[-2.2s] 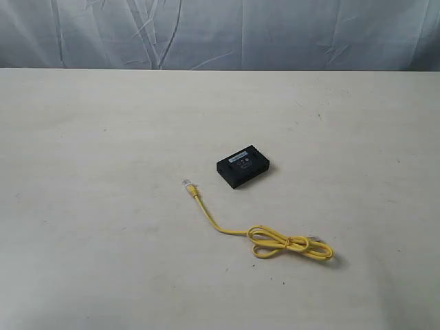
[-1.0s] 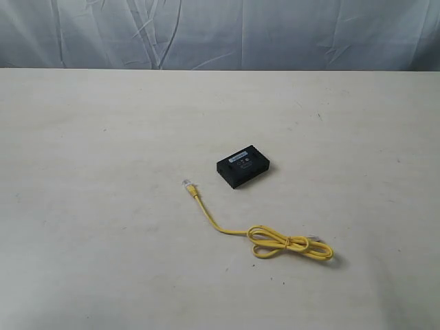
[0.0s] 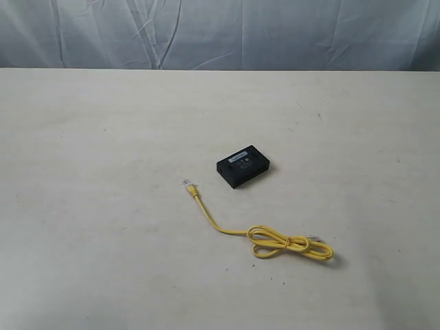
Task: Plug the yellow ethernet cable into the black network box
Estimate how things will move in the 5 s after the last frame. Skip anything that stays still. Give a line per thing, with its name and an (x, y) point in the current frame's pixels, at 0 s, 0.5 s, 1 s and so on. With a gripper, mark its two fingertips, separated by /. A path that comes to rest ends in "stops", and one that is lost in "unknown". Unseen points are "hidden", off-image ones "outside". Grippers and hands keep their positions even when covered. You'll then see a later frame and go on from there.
yellow ethernet cable: (272, 237) (272, 237) (272, 237) (272, 237) (272, 237) (281, 232) (306, 227) (362, 232) (361, 216) (360, 200) (345, 183)
robot's left gripper: outside outside outside outside outside outside outside outside outside outside (47, 173)/(47, 173)
robot's right gripper: outside outside (310, 185)/(310, 185) (200, 202)/(200, 202) (191, 203)/(197, 200) (193, 209)/(204, 202) (218, 201)/(219, 200) (270, 201)/(272, 200) (269, 201)/(271, 200) (285, 159)/(287, 158) (268, 149)/(269, 148)

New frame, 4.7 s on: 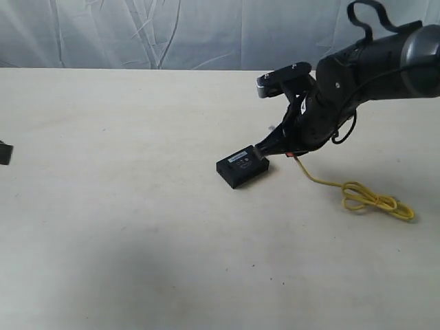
yellow ethernet cable: (360, 193) (336, 176) (304, 180) (319, 191) (309, 214) (304, 223) (307, 222) (307, 220) (304, 218) stops
black network box: (243, 166) (243, 166) (209, 182) (199, 185) stops
robot's left gripper: outside (67, 168)/(67, 168) (81, 158)/(82, 158) (139, 130)/(139, 130) (182, 152)/(182, 152) (200, 165)/(200, 165) (198, 167)/(199, 167) (198, 170)/(198, 170) (198, 170)/(198, 170) (195, 175)/(195, 175) (192, 185)/(192, 185)
robot's right gripper: (286, 154)/(287, 154) (260, 142)/(262, 142) (226, 170)/(227, 169) (251, 156)/(252, 155) (217, 220)/(218, 218) (218, 225)/(219, 224) (227, 223)/(229, 221) (225, 219)/(226, 218) (223, 216)/(224, 214) (220, 217)/(221, 216) (223, 218)/(225, 217)

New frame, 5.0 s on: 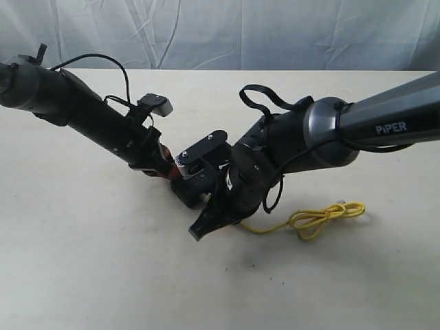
robot's left gripper: (192, 185)/(192, 185) (192, 184)/(192, 185) (185, 185)/(185, 186) (123, 130)/(123, 130) (2, 111)/(2, 111) outside stops
robot's right gripper: (223, 218)/(225, 217) (225, 210)/(226, 208) (211, 209)/(226, 196) (248, 164)/(248, 164) (333, 120)/(334, 120) (417, 119)/(418, 119) (428, 115)/(428, 114) outside outside stops

